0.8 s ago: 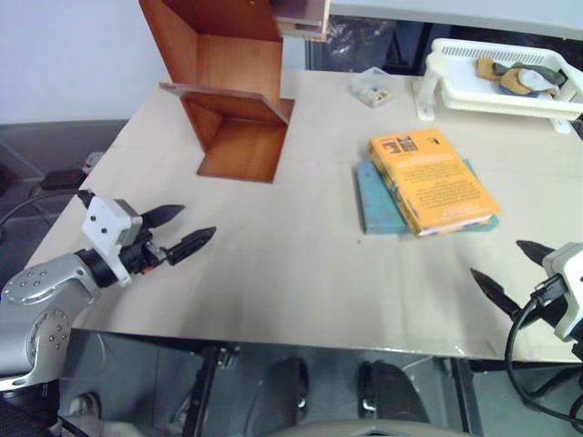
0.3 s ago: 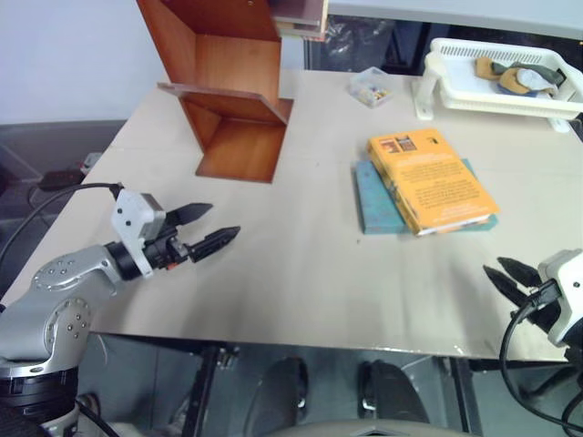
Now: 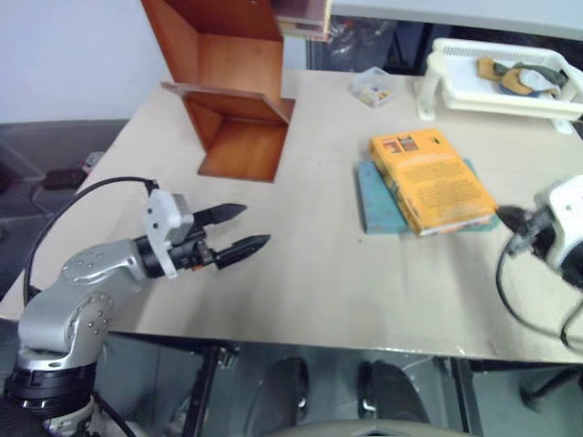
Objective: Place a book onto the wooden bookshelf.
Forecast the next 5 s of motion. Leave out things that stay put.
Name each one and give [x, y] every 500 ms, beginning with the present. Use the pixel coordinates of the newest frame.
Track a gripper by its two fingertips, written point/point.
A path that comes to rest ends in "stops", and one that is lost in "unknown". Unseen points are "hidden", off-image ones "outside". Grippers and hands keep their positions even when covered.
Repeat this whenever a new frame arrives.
orange hardcover book: [432, 181] [431, 177] [406, 183] [401, 188] [396, 192] [396, 196] [399, 196] [403, 196] [404, 196] [400, 186] [394, 169]
left gripper: [247, 207]/[271, 236] [266, 205]/[290, 239] [254, 204]/[281, 237] [269, 202]/[294, 227] [283, 200]/[307, 216] [301, 201]/[322, 207] [328, 201]/[343, 197] [355, 200]/[365, 188] [368, 201]/[375, 185] [366, 193]/[372, 181] [357, 177]/[362, 174]
right gripper: [495, 211]/[498, 208] [467, 161]/[471, 155] [440, 171]/[444, 165] [436, 171]/[444, 159] [433, 170]/[444, 153] [447, 177]/[467, 153] [428, 209]/[461, 183] [408, 242]/[456, 214] [393, 252]/[440, 224] [390, 254]/[434, 227] [392, 255]/[436, 228]

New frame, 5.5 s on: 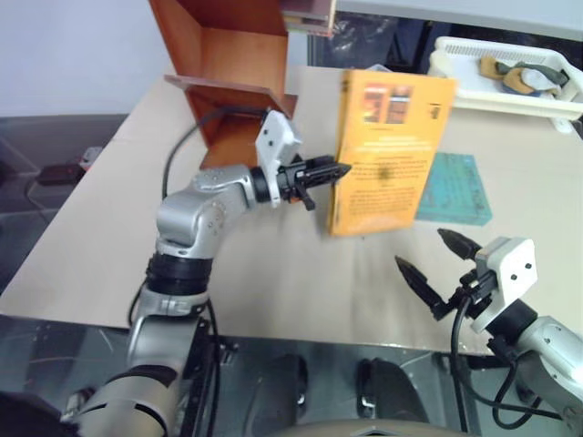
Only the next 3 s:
orange hardcover book: [388, 153] [417, 112] [401, 67] [301, 69] [238, 71] [226, 72] [224, 72]
teal book: [427, 185] [423, 177] [419, 176] [419, 176] [419, 176] [414, 174] [412, 175]
left gripper: [347, 162]/[352, 167] [355, 121]/[354, 115] [328, 71]/[330, 47] [258, 73]/[256, 51] [222, 76]/[220, 53] [209, 92]/[198, 45] [213, 143]/[226, 137]
right gripper: [394, 256]/[437, 229] [389, 238]/[427, 208] [383, 215]/[417, 182] [383, 182]/[419, 142] [383, 158]/[422, 113] [383, 162]/[423, 118] [381, 197]/[416, 157]

